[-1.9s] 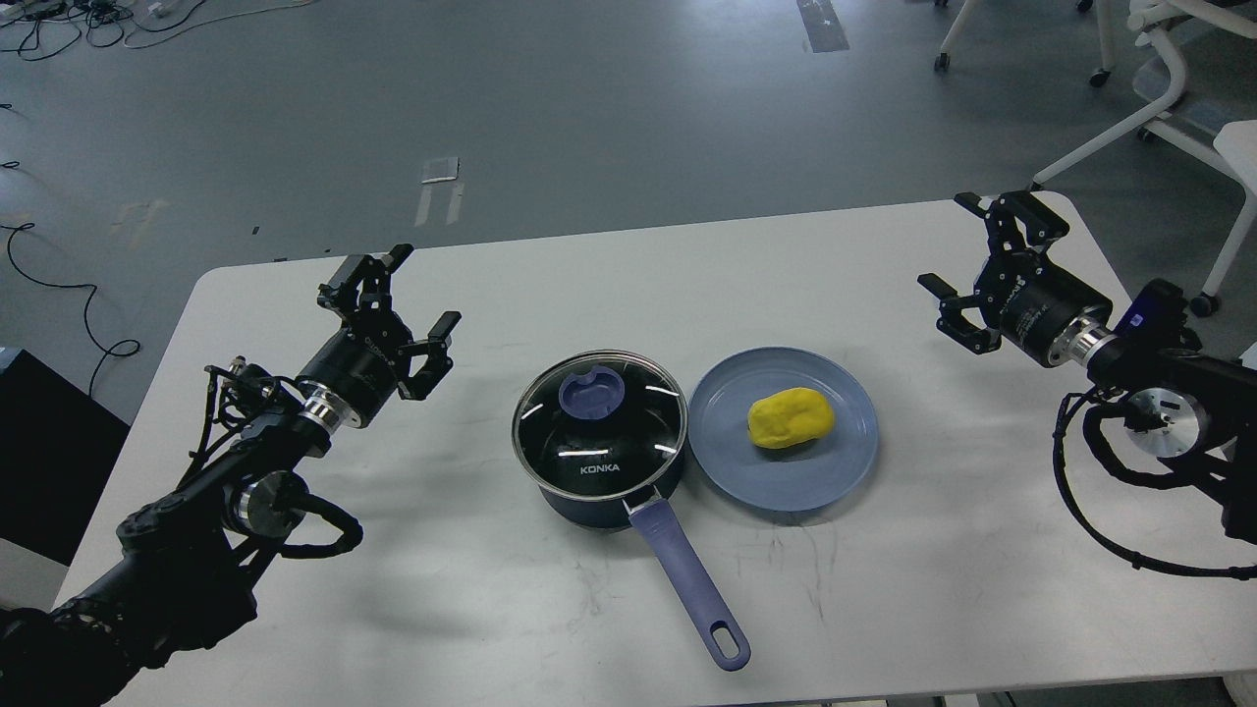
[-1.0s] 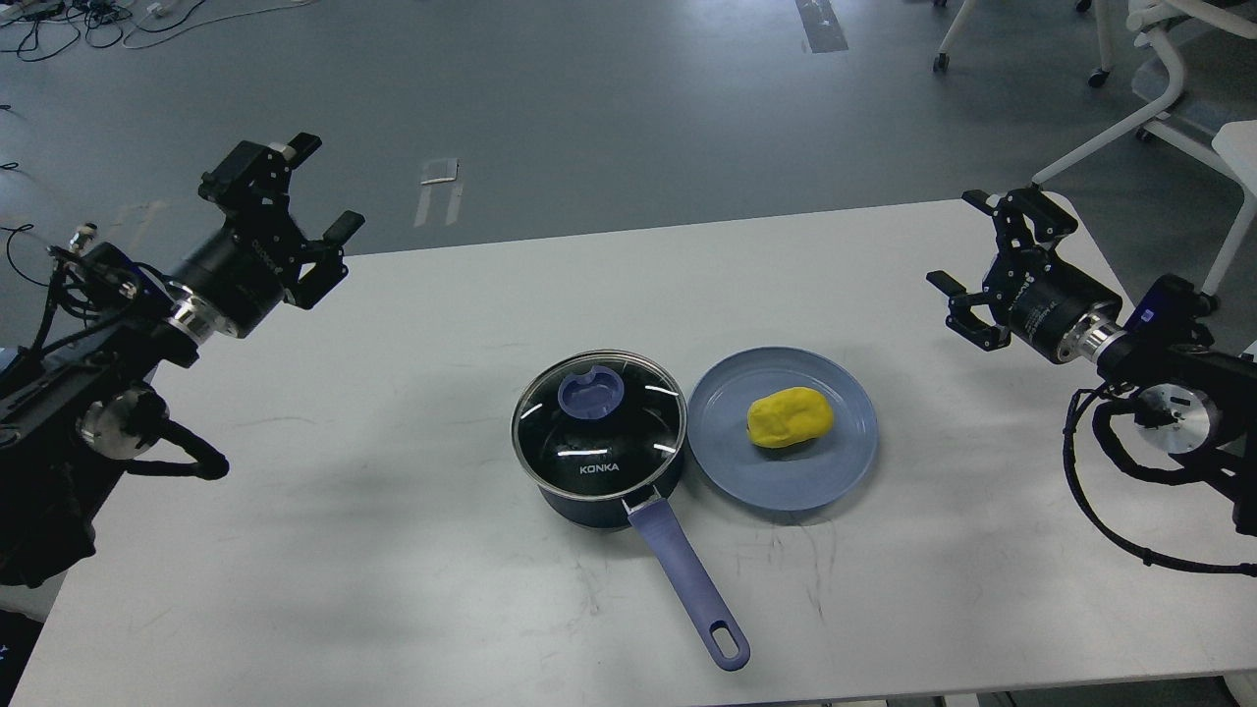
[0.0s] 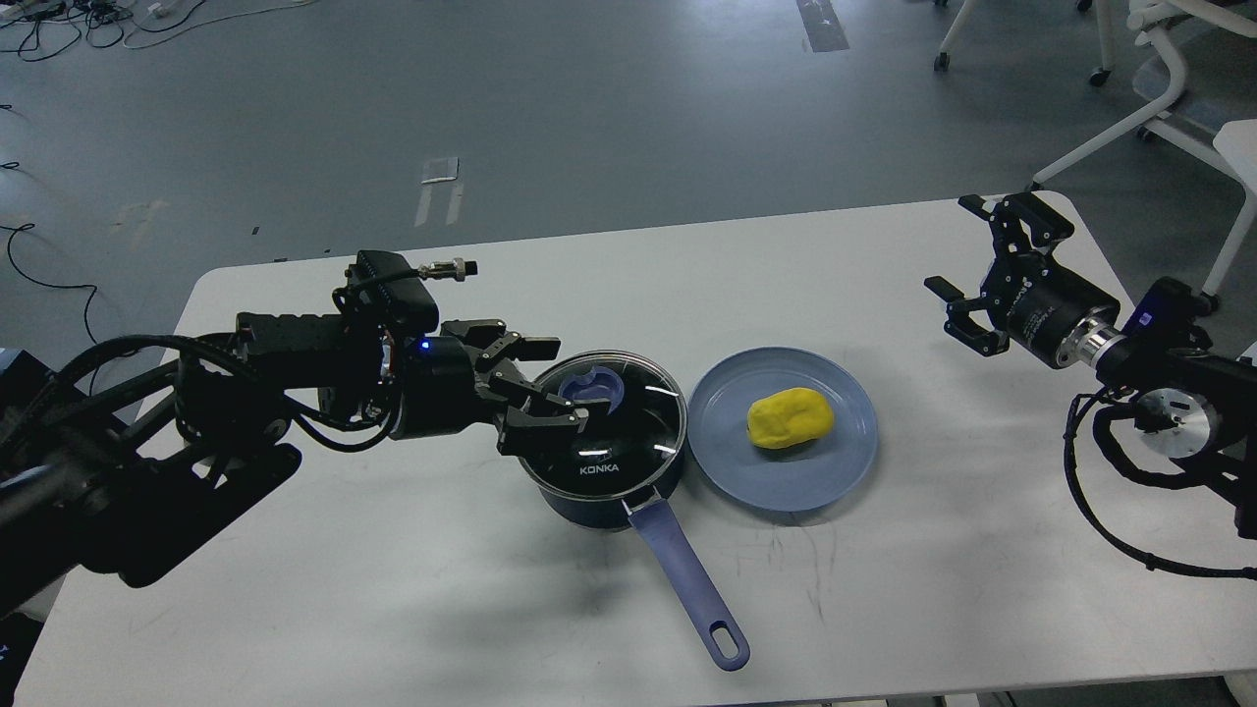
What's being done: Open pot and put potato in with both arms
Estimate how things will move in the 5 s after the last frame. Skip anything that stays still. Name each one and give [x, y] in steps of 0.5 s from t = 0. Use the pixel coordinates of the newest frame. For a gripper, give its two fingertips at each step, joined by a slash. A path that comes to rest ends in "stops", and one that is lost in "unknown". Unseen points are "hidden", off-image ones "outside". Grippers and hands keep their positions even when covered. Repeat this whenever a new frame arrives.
glass lid with blue knob: [599, 424] [599, 424] [599, 424] [599, 412] [446, 378] [381, 410] [354, 460] [361, 466] stops
robot's left gripper: [612, 407]/[567, 351] [623, 427]/[578, 373] [626, 421]/[585, 373] [626, 391]/[607, 368] [480, 337]/[458, 313] [367, 411]/[343, 392] [370, 446]/[341, 425] [371, 460]/[316, 422] [378, 225]/[341, 253] [288, 60]/[338, 144] [258, 53]/[328, 140]
robot's right gripper: [969, 198]/[934, 273] [968, 202]/[933, 276] [966, 202]/[931, 277] [966, 204]/[932, 279] [968, 200]/[933, 275] [968, 200]/[933, 275] [972, 200]/[938, 275] [979, 198]/[944, 273] [936, 165]/[932, 240] [814, 313]/[870, 295] [784, 403]/[809, 334]

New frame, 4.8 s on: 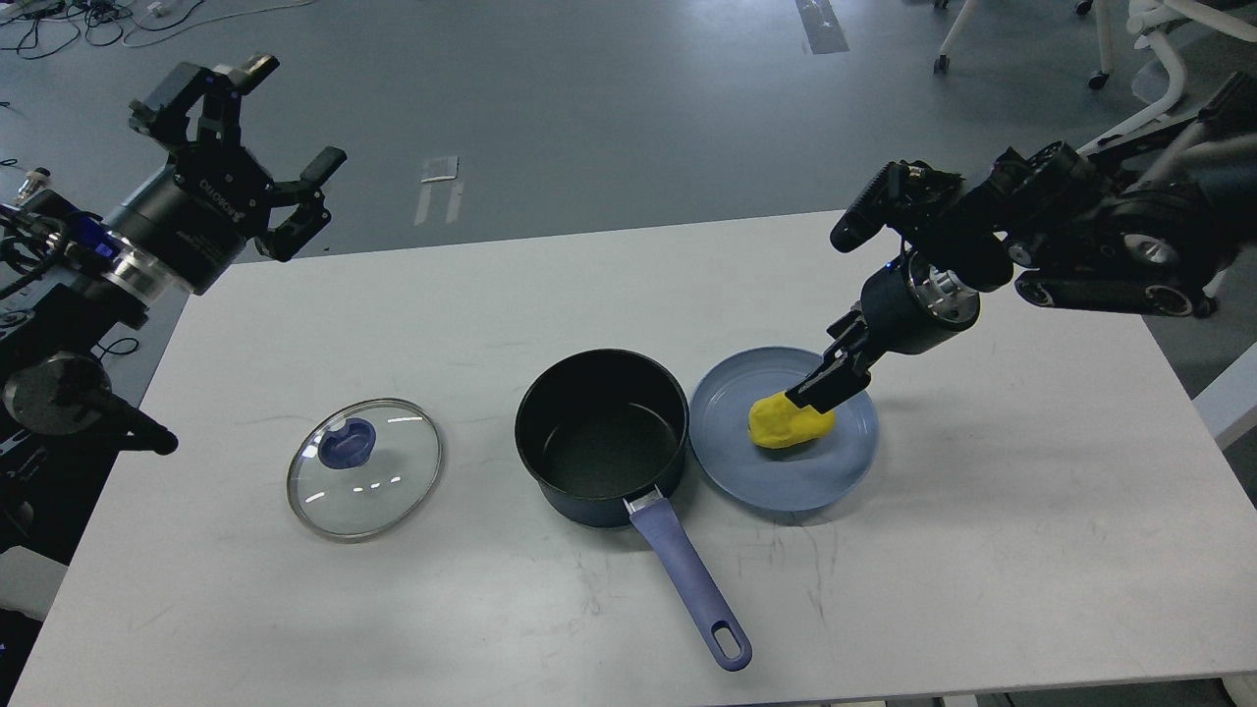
yellow potato: [790, 418] [790, 418] [789, 419] [757, 400] [660, 333] [637, 340] [635, 377] [637, 405] [633, 420] [627, 410] [625, 410]
robot's left gripper: [257, 48]/[328, 136] [257, 53]/[328, 141] [257, 67]/[326, 153] [258, 67]/[327, 153] [242, 50]/[316, 138] [246, 51]/[320, 138] [249, 54]/[322, 141] [250, 63]/[323, 148] [246, 62]/[319, 148] [246, 61]/[319, 147] [262, 83]/[332, 166]
robot's right gripper: [796, 396]/[835, 337] [779, 432]/[796, 359] [774, 459]/[789, 389] [783, 430]/[786, 406] [647, 348]/[659, 321] [622, 344]/[645, 323] [613, 391]/[644, 371] [612, 402]/[664, 372] [601, 389]/[659, 358] [593, 298]/[655, 282] [783, 161]/[816, 218]

